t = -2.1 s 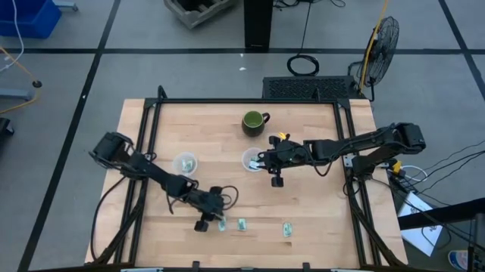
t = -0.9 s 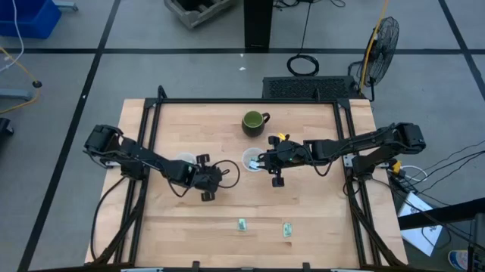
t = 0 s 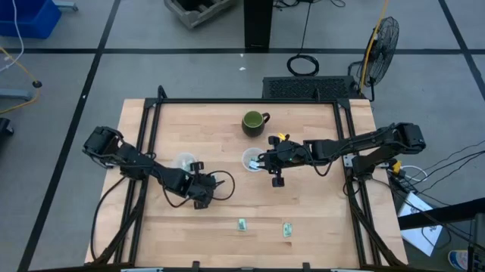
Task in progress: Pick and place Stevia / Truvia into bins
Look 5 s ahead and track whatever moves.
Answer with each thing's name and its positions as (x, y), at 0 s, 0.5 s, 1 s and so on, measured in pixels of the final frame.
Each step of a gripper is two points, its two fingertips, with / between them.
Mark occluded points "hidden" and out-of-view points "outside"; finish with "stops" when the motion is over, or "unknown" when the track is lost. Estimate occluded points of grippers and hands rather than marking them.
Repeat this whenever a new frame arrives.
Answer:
robot's left gripper: (209, 182)/(210, 186) (207, 184)/(207, 188) (208, 184)/(207, 188) (211, 182)/(210, 186) (211, 183)/(209, 186) (209, 184)/(209, 185) (214, 169)/(214, 169) (182, 165)/(182, 165) (181, 171)/(181, 171) (181, 170)/(181, 171) (181, 166)/(182, 169)

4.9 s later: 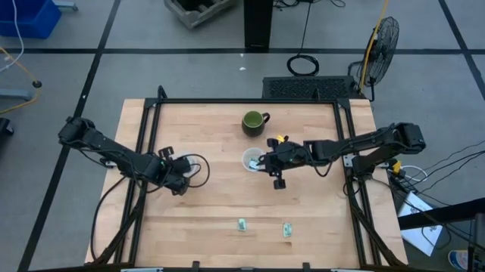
green and white sweetener packet: (242, 224) (242, 224) (242, 224) (242, 224) (241, 224) (240, 224) (240, 209) (239, 190) (238, 175) (234, 175) (215, 173)
robot's left gripper: (182, 167)/(182, 169) (181, 159)/(184, 167) (190, 157)/(194, 166) (205, 158)/(209, 166) (208, 158)/(211, 167) (211, 158)/(214, 167) (212, 158)/(215, 167) (211, 154)/(215, 163) (210, 151)/(214, 160) (210, 150)/(214, 159) (187, 112)/(195, 118)
robot's right gripper: (257, 169)/(257, 165) (258, 194)/(256, 189) (251, 213)/(247, 203) (245, 235)/(241, 225) (244, 235)/(240, 227) (243, 234)/(239, 227) (240, 225)/(239, 223) (236, 198)/(236, 198) (240, 177)/(240, 177) (235, 178)/(235, 178) (214, 171)/(214, 171)

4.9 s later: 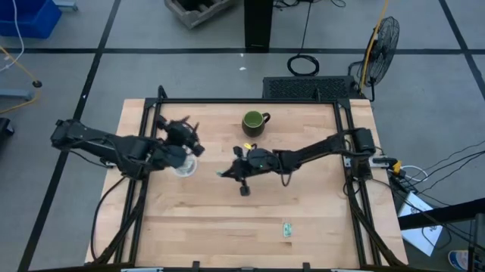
green and white sweetener packet: (220, 174) (194, 168) (192, 167) (190, 166) (187, 166) stops
green and white sweetener packet: (287, 230) (287, 230) (287, 230) (287, 230) (287, 230) (287, 230) (287, 230) (287, 230) (287, 230) (288, 231) (280, 210)
robot's left gripper: (191, 117)/(199, 124) (180, 104)/(189, 111) (183, 105)/(191, 112) (183, 105)/(191, 112) (183, 105)/(191, 112) (185, 107)/(193, 113) (193, 115)/(200, 123) stops
robot's right gripper: (221, 175)/(221, 175) (195, 169)/(195, 169) (190, 163)/(190, 163) (190, 169)/(190, 169) (191, 169)/(191, 164) (210, 169)/(210, 165) (276, 195)/(275, 192) (292, 220)/(293, 217) (288, 224)/(289, 220) (287, 230)/(287, 226) (280, 217)/(280, 217)

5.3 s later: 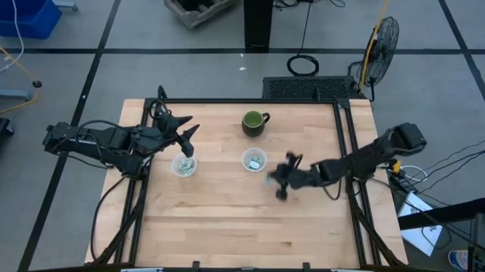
green and white sweetener packet: (269, 178) (259, 158) stops
robot's left gripper: (193, 116)/(200, 124) (193, 117)/(200, 124) (193, 116)/(200, 124) (193, 116)/(200, 124) (171, 114)/(178, 122) (149, 118)/(155, 124) (165, 123)/(169, 131) (186, 140)/(188, 148) (179, 135)/(181, 143) (185, 147)/(185, 157) (189, 153)/(190, 162)
robot's right gripper: (268, 177)/(268, 176) (257, 146)/(257, 146) (258, 151)/(258, 151) (253, 151)/(254, 146) (289, 144)/(290, 139) (310, 142)/(310, 138) (307, 149)/(307, 145) (307, 152)/(307, 148) (309, 154)/(309, 150) (306, 156)/(306, 152) (304, 159)/(303, 155)

